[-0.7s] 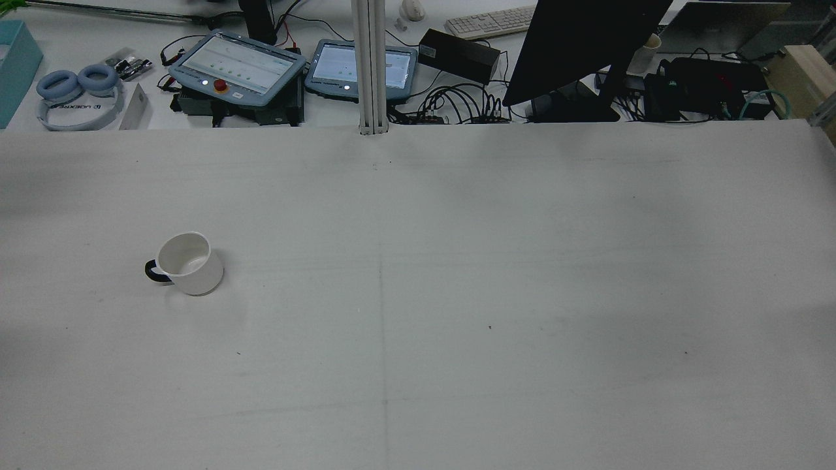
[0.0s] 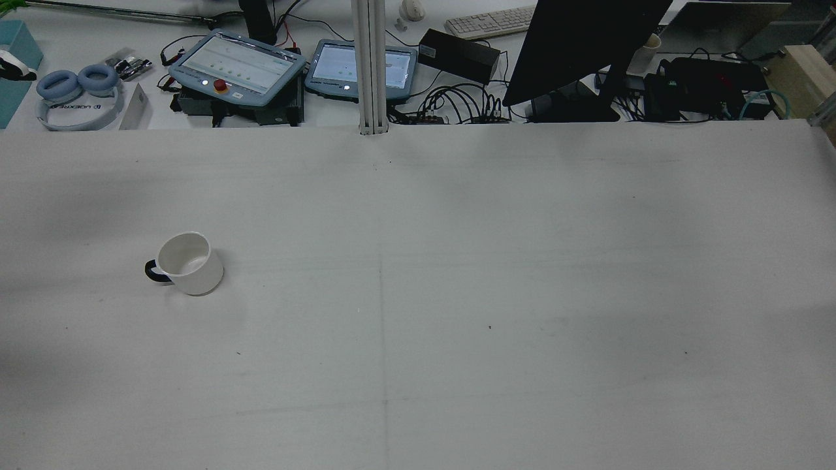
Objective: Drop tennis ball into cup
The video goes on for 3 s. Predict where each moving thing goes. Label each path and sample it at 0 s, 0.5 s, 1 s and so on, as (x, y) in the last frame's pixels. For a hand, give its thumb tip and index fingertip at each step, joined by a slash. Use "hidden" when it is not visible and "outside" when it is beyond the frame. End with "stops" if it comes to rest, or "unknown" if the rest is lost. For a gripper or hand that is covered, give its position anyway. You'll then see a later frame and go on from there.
yellow tennis ball: hidden (69, 143) (141, 199) (162, 227) (185, 257) (189, 262) (189, 262)
black and white robot hand: outside (84, 161)/(102, 146) (154, 216)/(170, 200) (166, 224)/(185, 205) (168, 217)/(194, 198) (157, 208)/(184, 193) outside

